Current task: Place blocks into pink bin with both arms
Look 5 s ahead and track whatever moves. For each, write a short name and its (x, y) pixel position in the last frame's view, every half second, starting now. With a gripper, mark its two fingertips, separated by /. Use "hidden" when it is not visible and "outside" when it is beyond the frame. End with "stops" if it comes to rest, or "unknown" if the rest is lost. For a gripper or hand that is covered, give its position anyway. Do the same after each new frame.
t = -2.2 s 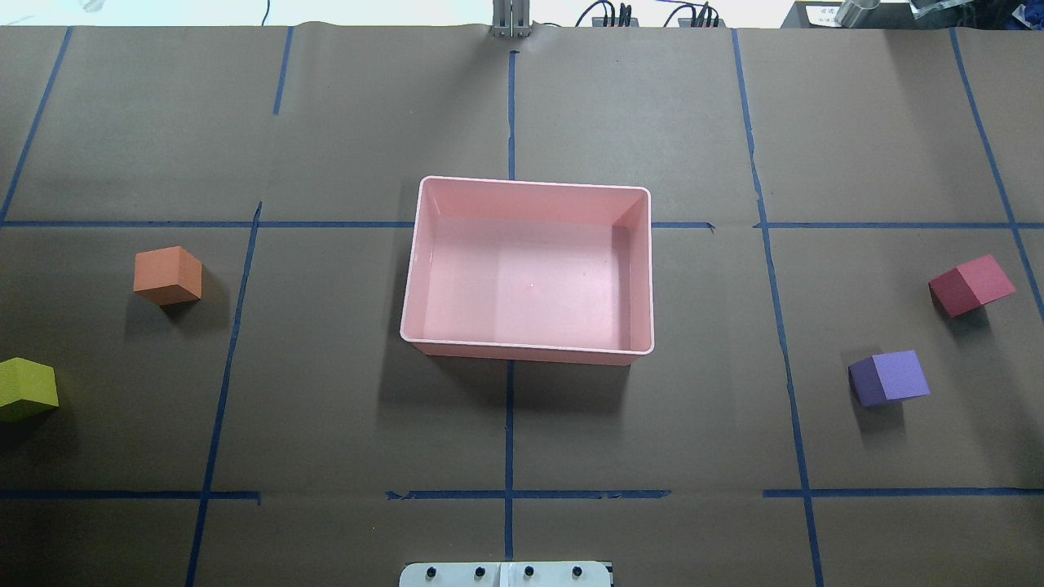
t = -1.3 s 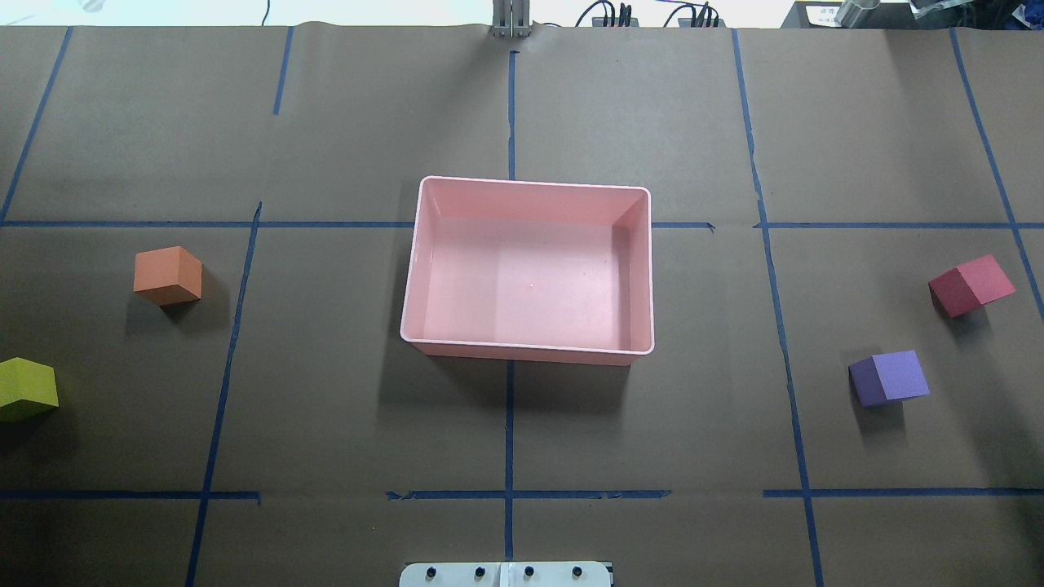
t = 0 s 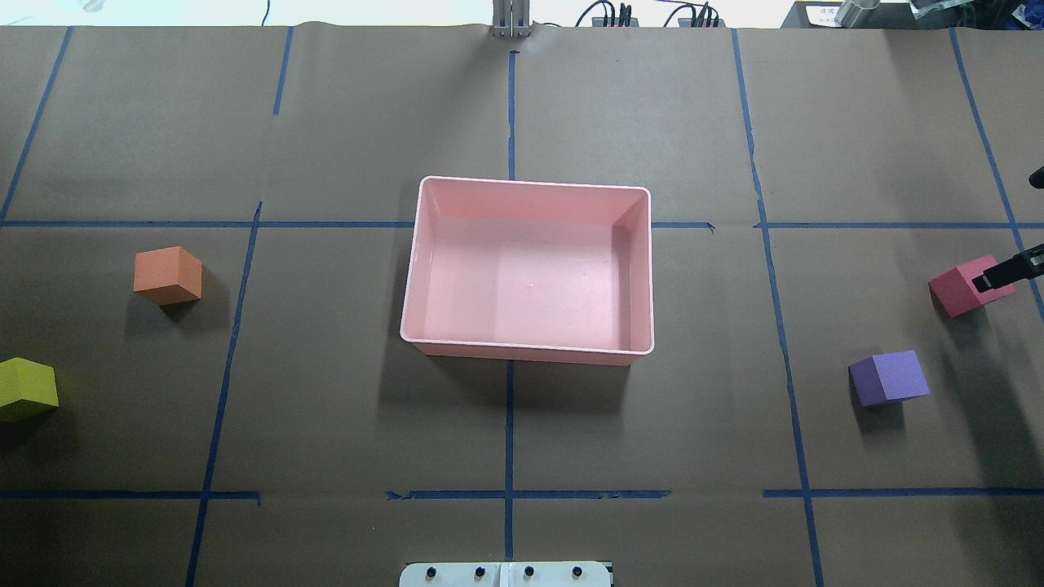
red block: (972, 285) (972, 285) (964, 281) (920, 251) (835, 215) (723, 204) (650, 232) (600, 274) (569, 300) stops
robot's left gripper: outside outside outside outside outside outside outside outside outside outside outside/(62, 239)
robot's right gripper: (973, 291)/(1021, 272) (955, 302)/(1002, 282) (946, 297)/(978, 283) (907, 267)/(939, 257) (806, 212)/(843, 211) (675, 208)/(716, 214) (546, 248)/(587, 259) (515, 283)/(571, 296) (530, 268)/(598, 280) (630, 199)/(698, 200) (793, 151)/(858, 135)

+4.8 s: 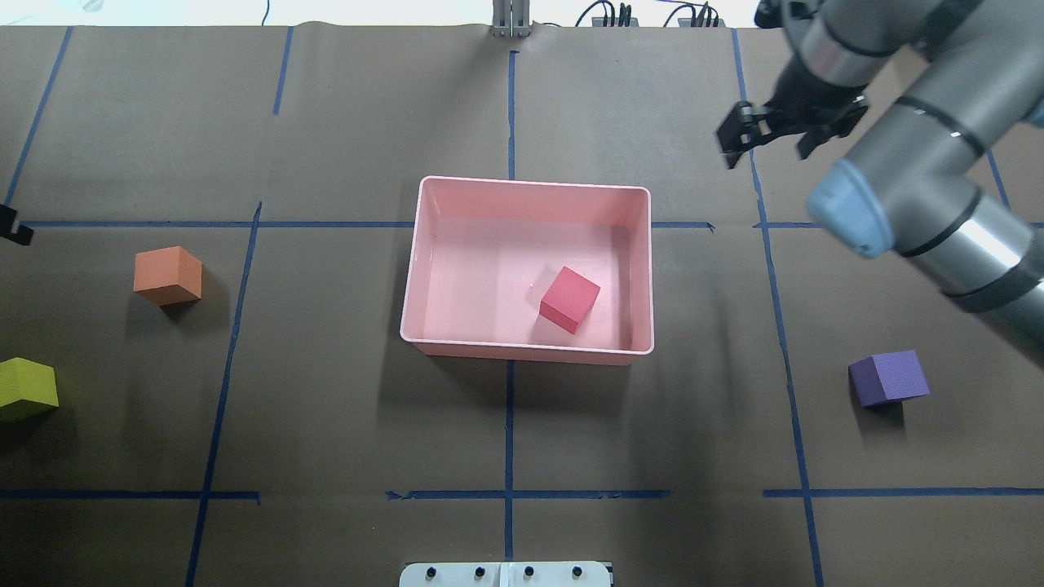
orange block: (168, 276) (168, 276) (168, 276) (168, 276) (174, 272) (213, 247) (306, 216) (427, 223) (489, 249) (484, 257) (483, 259)
robot's left gripper: outside/(28, 239) (49, 255)/(112, 245) (113, 273)/(175, 265) (135, 287)/(195, 280) (155, 292)/(202, 288) (193, 266)/(232, 262) (289, 214)/(332, 211) (437, 235)/(480, 234) (470, 261)/(530, 264) stops
robot's right gripper: (724, 168)/(790, 159) (895, 143)/(955, 118) (984, 154)/(1040, 127) (988, 159)/(1042, 132) (990, 161)/outside (1000, 176)/outside (1024, 216)/outside (1022, 224)/outside (994, 247)/outside (918, 303)/(980, 293) (864, 350)/(925, 341)

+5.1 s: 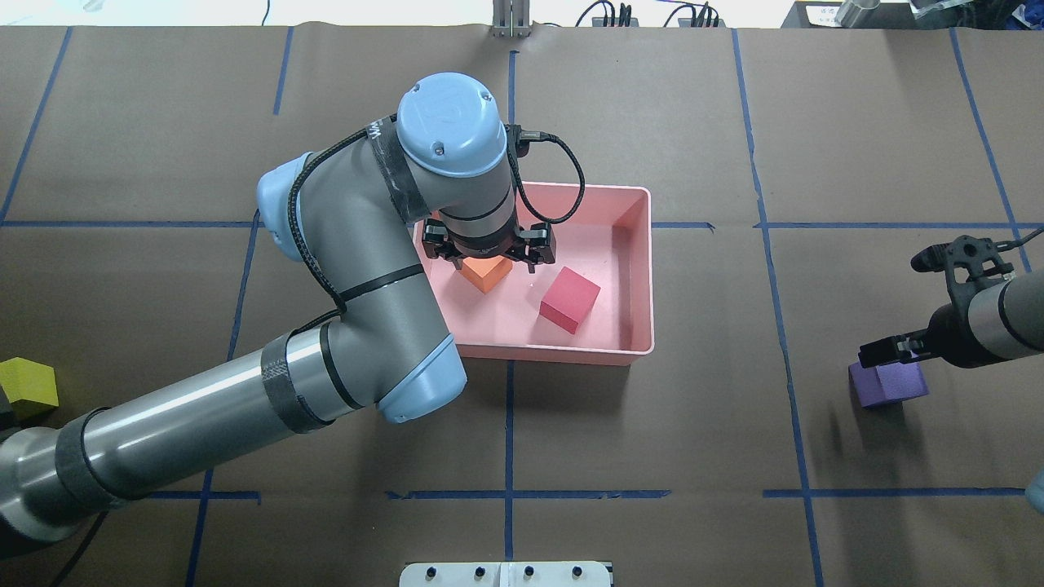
purple block: (889, 378) (889, 378) (889, 380) (871, 372) (787, 302) (679, 264) (607, 251) stops
robot's left gripper: (464, 264)/(530, 267) (461, 265)/(527, 268) (448, 266)/(513, 270) (374, 229)/(437, 241) (212, 194)/(267, 220) (96, 227)/(148, 260) (52, 265)/(101, 300) (45, 274)/(92, 310) (14, 288)/(58, 328) outside/(20, 355) outside/(11, 370)
robot's right gripper: (864, 358)/(924, 348) (869, 382)/(926, 371) (870, 389)/(910, 382) (851, 374)/(890, 368) (769, 308)/(814, 309) (657, 262)/(705, 273) (560, 240)/(603, 255) (540, 225)/(602, 245) (579, 205)/(644, 219) (660, 204)/(728, 210) (687, 207)/(755, 209)

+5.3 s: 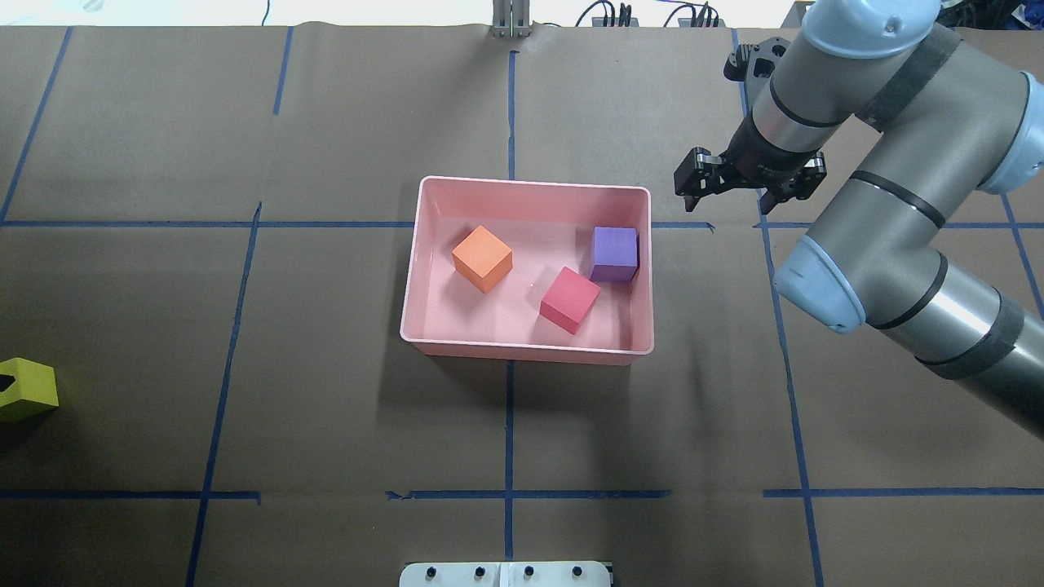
yellow block: (24, 388) (24, 388) (24, 388) (24, 388) (26, 390) (34, 391) (63, 289) (113, 200) (232, 185) (429, 258) (507, 314)
robot's left gripper: outside/(8, 382) outside outside/(0, 400) outside/(5, 415) (7, 377)/(21, 425) (28, 388)/(36, 419) (48, 309)/(63, 334) (99, 190)/(129, 209) (262, 204)/(305, 212) (433, 265)/(480, 266) (479, 281)/(548, 281)
robot's right gripper: (689, 208)/(757, 210) (691, 210)/(759, 212) (693, 211)/(761, 213) (695, 213)/(763, 215) (696, 214)/(764, 216) (697, 216)/(765, 218) (703, 214)/(770, 213) (730, 210)/(796, 204) (844, 203)/(907, 185) (999, 211)/outside outside

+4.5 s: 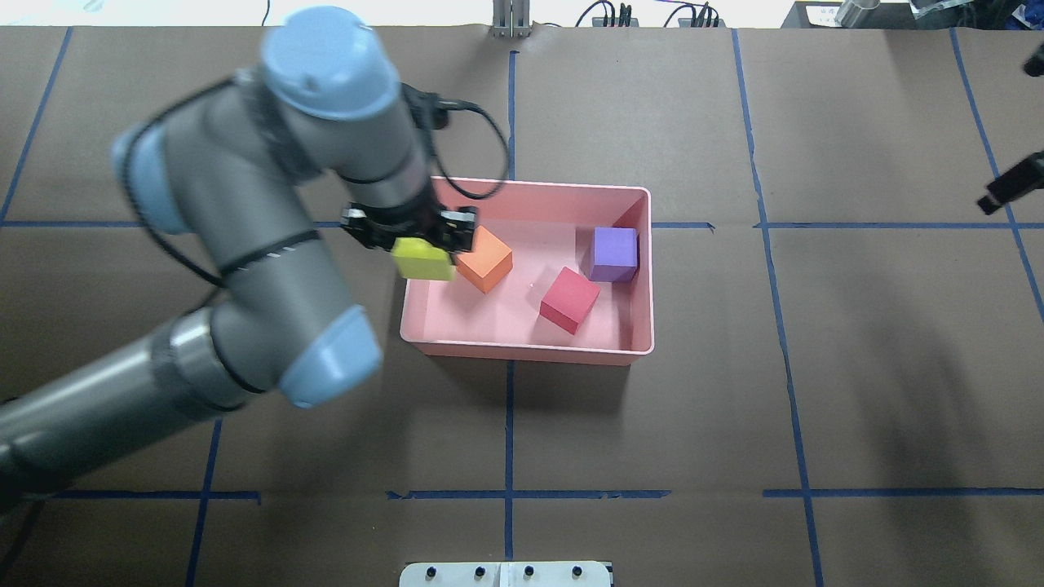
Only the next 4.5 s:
yellow block: (424, 254) (509, 313) (486, 321) stops
robot's left gripper: (425, 262)/(471, 264) (479, 281)/(548, 281) (427, 264)/(497, 269) (275, 195)/(339, 213) (40, 149)/(99, 178) outside outside outside stops
robot's right gripper: (993, 210)/outside outside outside outside outside stops

